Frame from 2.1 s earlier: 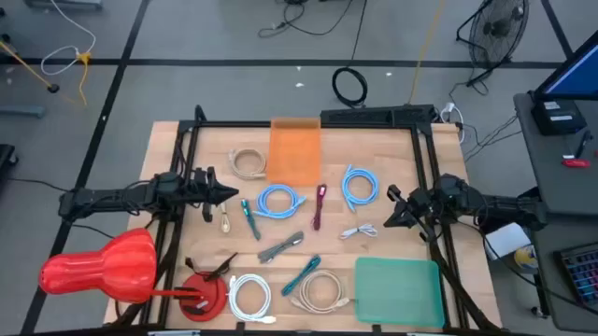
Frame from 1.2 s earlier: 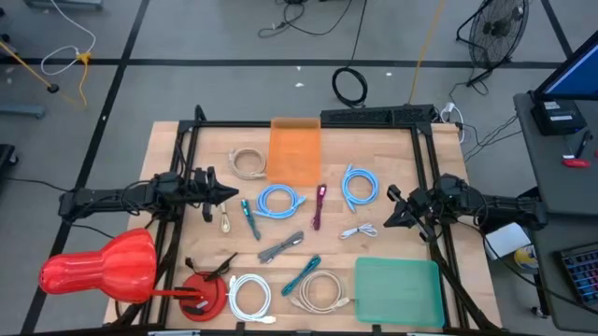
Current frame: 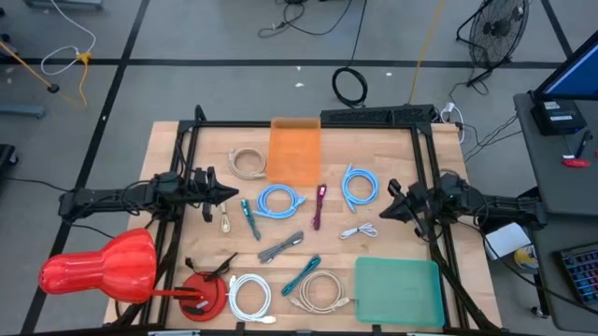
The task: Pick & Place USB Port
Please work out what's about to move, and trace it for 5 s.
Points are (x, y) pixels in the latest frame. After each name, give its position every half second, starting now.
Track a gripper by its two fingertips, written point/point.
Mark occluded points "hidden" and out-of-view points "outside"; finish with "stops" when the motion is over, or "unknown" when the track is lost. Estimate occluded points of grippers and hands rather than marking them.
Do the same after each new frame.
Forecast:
robot's left gripper: (240, 193)/(240, 193) (240, 193)/(240, 193) (208, 141)/(208, 141) (206, 151)/(206, 151) (232, 159)/(232, 159) (228, 159)/(228, 159) stops
robot's right gripper: (377, 217)/(377, 217) (389, 172)/(389, 172) (398, 149)/(398, 149) (401, 145)/(401, 145) (402, 146)/(402, 145) (358, 193)/(358, 189) (354, 196)/(360, 193) (350, 183)/(357, 181) (345, 186)/(352, 184) (339, 191)/(348, 189) (337, 192)/(346, 189)

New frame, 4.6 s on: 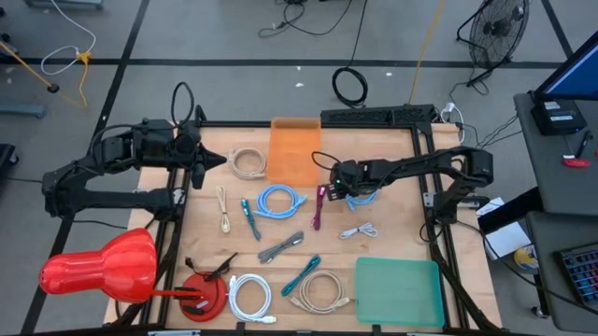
blue coiled cable: (360, 187) (359, 187) (359, 187) (358, 192) (366, 194) (340, 158) (329, 155) (327, 165) (330, 183) (334, 198) (336, 203)
robot's left gripper: (227, 160)/(227, 160) (227, 163)/(227, 164) (227, 164)/(227, 164) (227, 164)/(227, 164) (228, 164)/(228, 164) (229, 162)/(229, 163) (246, 143)/(246, 143) (285, 133)/(285, 133) (310, 163)/(311, 159) (322, 179)/(325, 175) (326, 191)/(328, 188)
robot's right gripper: (338, 192)/(347, 190) (337, 192)/(347, 189) (342, 198)/(348, 194) (346, 204)/(347, 202) (369, 219)/(369, 217) (334, 180)/(335, 178) (320, 163)/(321, 161) (324, 192)/(325, 190) (331, 204)/(331, 202) (339, 225)/(339, 223) (338, 226)/(338, 224)

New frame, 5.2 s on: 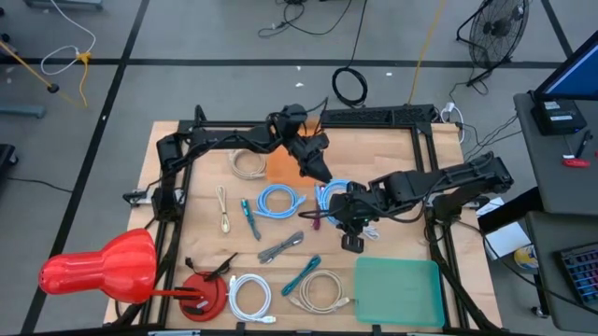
blue coiled cable: (335, 202) (335, 197) (334, 196) (326, 171) (303, 135) (299, 138) (303, 145) (306, 148) (309, 146) (315, 145) (294, 155)
robot's left gripper: (329, 184)/(331, 180) (330, 197)/(332, 193) (332, 195)/(333, 194) (321, 159)/(321, 158) (294, 134)/(294, 135) (292, 141)/(292, 143) (296, 147)/(297, 150) (299, 152)/(300, 155) (292, 145)/(295, 151) (256, 125)/(262, 129) (257, 130)/(261, 134)
robot's right gripper: (338, 225)/(338, 223) (335, 221)/(335, 219) (334, 221)/(335, 218) (317, 210)/(320, 202) (311, 184)/(316, 177) (323, 144)/(332, 142) (316, 144)/(324, 142) (318, 141)/(324, 139) (322, 138)/(323, 138) (327, 147)/(327, 147) (308, 153)/(308, 153)

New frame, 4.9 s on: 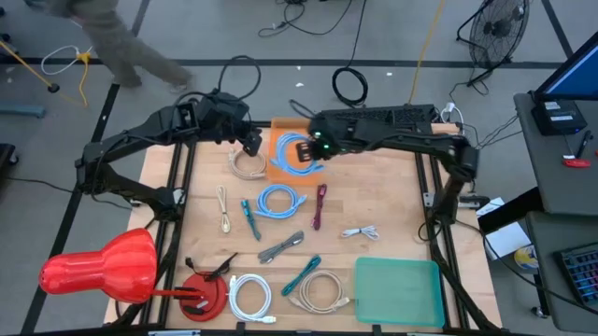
robot's left gripper: (257, 128)/(261, 132) (255, 140)/(260, 144) (257, 145)/(261, 150) (256, 146)/(260, 151) (256, 146)/(260, 151) (256, 145)/(260, 150) (255, 146)/(260, 151) (255, 146)/(260, 152) (255, 148)/(259, 153) (254, 153)/(258, 158) (254, 153)/(258, 158)
robot's right gripper: (310, 153)/(310, 153) (302, 152)/(302, 152) (307, 149)/(307, 149) (309, 161)/(309, 161) (308, 164)/(310, 163) (305, 161)/(310, 160) (304, 157)/(309, 156) (298, 135)/(300, 134) (294, 171)/(294, 171) (299, 168)/(299, 168) (304, 169)/(304, 169)

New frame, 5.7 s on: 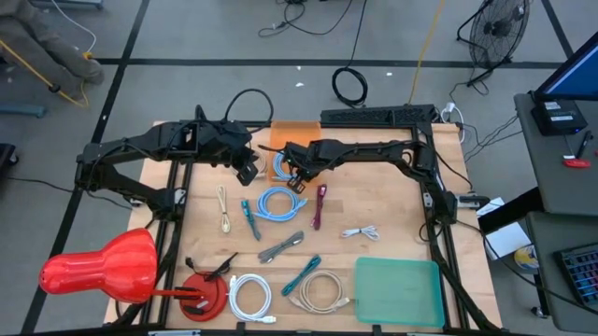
robot's left gripper: (254, 152)/(258, 157) (254, 152)/(258, 158) (254, 153)/(258, 158) (253, 154)/(257, 159) (253, 154)/(256, 159) (253, 155)/(256, 160) (253, 160)/(257, 165) (251, 164)/(254, 170) stops
robot's right gripper: (304, 172)/(304, 172) (299, 161)/(299, 161) (304, 166)/(304, 166) (309, 170)/(309, 170) (291, 151)/(291, 151) (297, 165)/(297, 165) (338, 195)/(338, 195) (357, 222)/(357, 222) (356, 232)/(357, 224) stops

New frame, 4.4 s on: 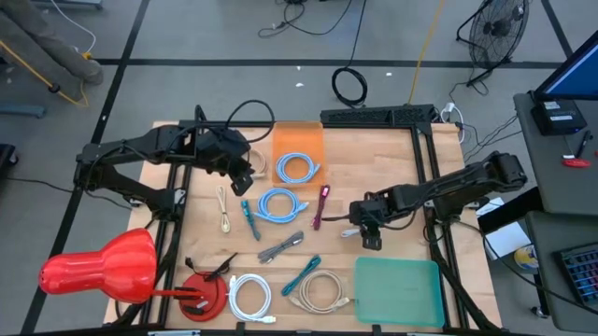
small white bundled cable: (361, 232) (361, 232) (362, 226) (369, 238) (398, 285) (411, 300) (410, 307) stops
robot's right gripper: (361, 234)/(362, 223) (358, 233)/(359, 225) (363, 230)/(363, 229) (370, 237)/(370, 236) (407, 294)/(407, 293) (420, 305)/(420, 304) (419, 312)/(419, 309) (416, 314)/(418, 304) (368, 251)/(370, 245) (342, 182)/(347, 182) (326, 202)/(331, 201)

